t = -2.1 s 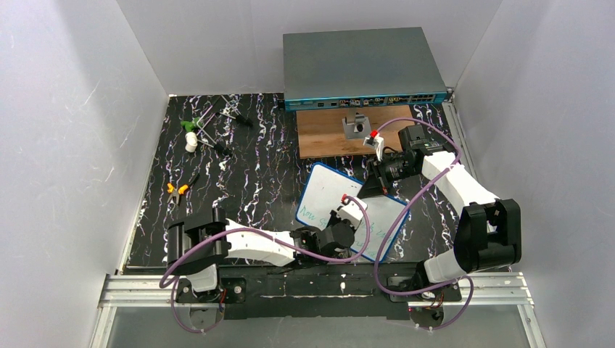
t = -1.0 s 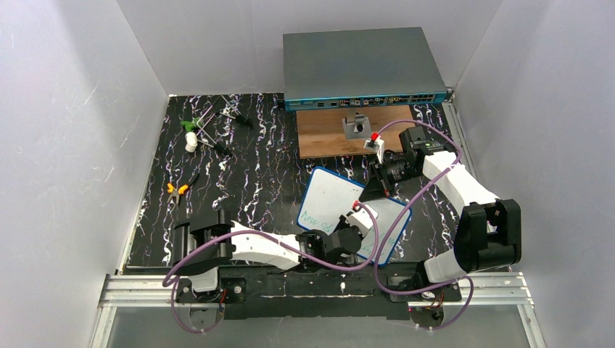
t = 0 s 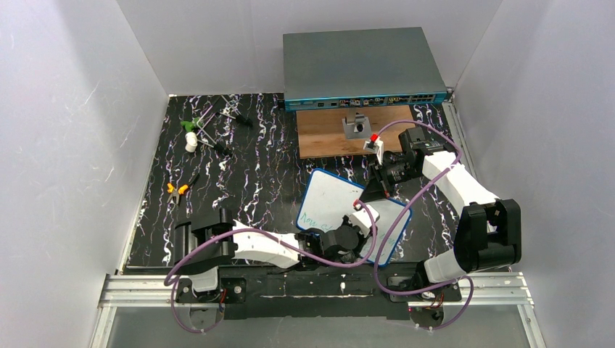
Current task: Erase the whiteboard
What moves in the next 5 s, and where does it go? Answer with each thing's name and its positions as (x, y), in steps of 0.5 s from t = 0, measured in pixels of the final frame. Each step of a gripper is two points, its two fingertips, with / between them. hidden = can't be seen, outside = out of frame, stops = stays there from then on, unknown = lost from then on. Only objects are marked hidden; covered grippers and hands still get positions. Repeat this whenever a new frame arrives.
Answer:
robot's left gripper: (366, 228)/(369, 231) (353, 219)/(356, 222) (362, 224)/(365, 227) (355, 221)/(359, 224) (370, 232)/(373, 235) (359, 223)/(362, 225) (379, 230)/(382, 234) (366, 221)/(370, 224) (374, 240)/(377, 244) (356, 229)/(359, 231) (363, 233)/(366, 236)

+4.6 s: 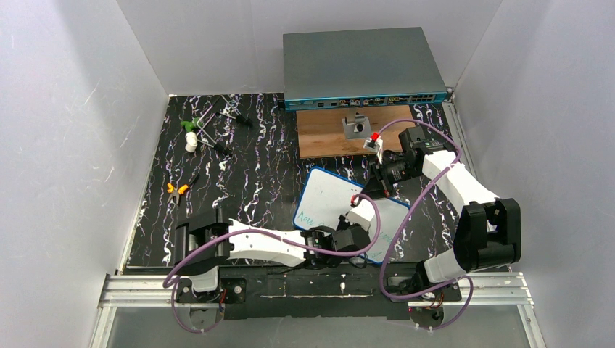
small yellow and black eraser: hidden hidden (353, 220) (343, 212) (368, 216) (365, 219) hidden hidden hidden hidden hidden
robot's left gripper: (356, 229)/(360, 231) (362, 233)/(366, 236) (357, 226)/(361, 229) (325, 207)/(329, 208) (365, 218)/(369, 220) (376, 229)/(379, 232) (350, 222)/(354, 224) (382, 237)/(385, 241) (373, 226)/(377, 229) (384, 241)/(386, 245) (373, 230)/(376, 234)

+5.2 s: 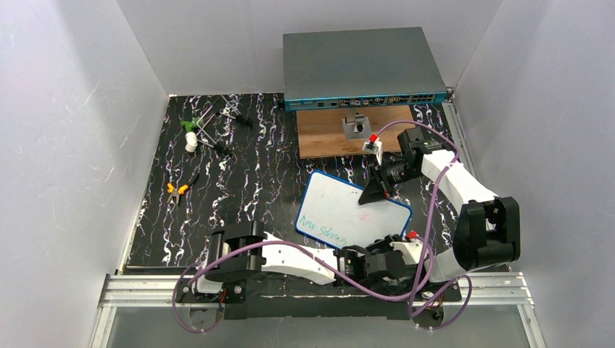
robot's left gripper: (390, 241)/(392, 245) (377, 227)/(380, 230) (387, 242)/(389, 246) (376, 231)/(379, 234) (385, 235)/(387, 239) (383, 233)/(386, 237) (387, 237)/(390, 240) (380, 227)/(383, 230) (391, 247)/(393, 251) (387, 237)/(390, 241) (384, 215)/(388, 218)

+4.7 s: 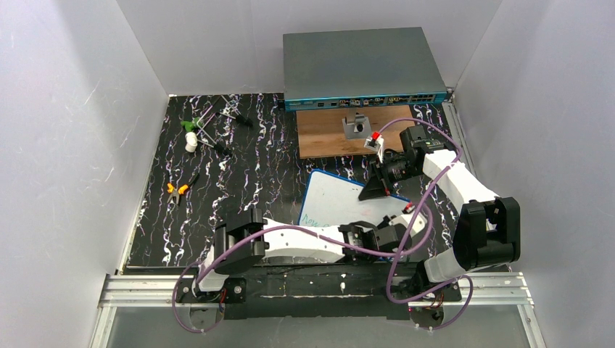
small yellow and black eraser: hidden hidden hidden hidden (382, 207) hidden hidden hidden hidden (301, 216) hidden
robot's left gripper: (387, 233)/(390, 237) (385, 218)/(388, 221) (387, 251)/(389, 255) (394, 237)/(396, 241) (384, 210)/(388, 213) (369, 225)/(372, 228) (379, 226)/(382, 229) (340, 204)/(344, 206) (302, 204)/(306, 205) (298, 219)/(302, 220) (310, 210)/(314, 212)

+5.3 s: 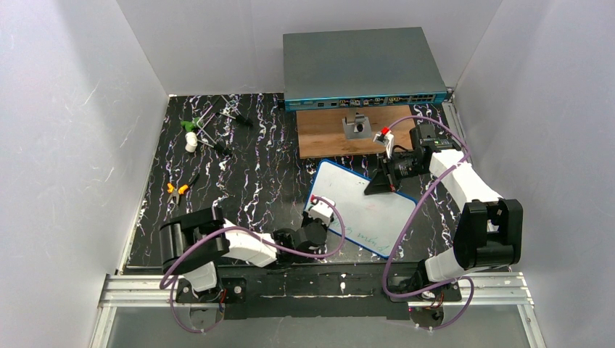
small yellow and black eraser: hidden hidden (305, 208) (308, 209) (318, 211) (306, 201) (327, 206) (303, 203) (306, 208) (325, 217) (334, 220)
robot's left gripper: (323, 216)/(327, 218) (305, 208)/(308, 209) (311, 212)/(314, 214) (305, 213)/(309, 214) (311, 212)/(315, 213) (305, 205)/(309, 206) (326, 211)/(329, 213) (294, 204)/(298, 204) (311, 218)/(314, 219) (325, 219)/(328, 222) (322, 217)/(326, 219)

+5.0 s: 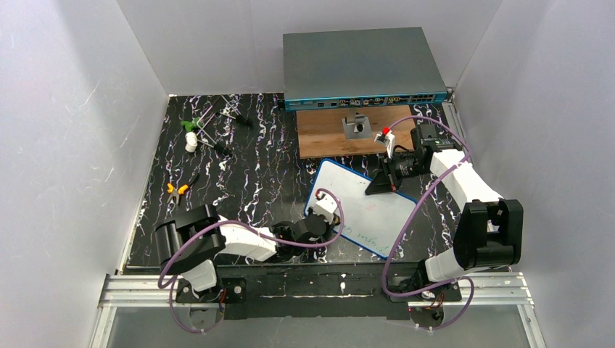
small yellow and black eraser: (334, 220) (319, 211) hidden hidden hidden hidden hidden hidden hidden hidden hidden
robot's left gripper: (330, 220)/(334, 223) (317, 214)/(320, 216) (335, 223)/(339, 225) (322, 214)/(326, 216) (342, 232)/(345, 235) (335, 228)/(338, 230) (343, 232)/(346, 234) (342, 233)/(345, 236) (330, 227)/(333, 229) (341, 235)/(344, 238) (326, 228)/(329, 230)

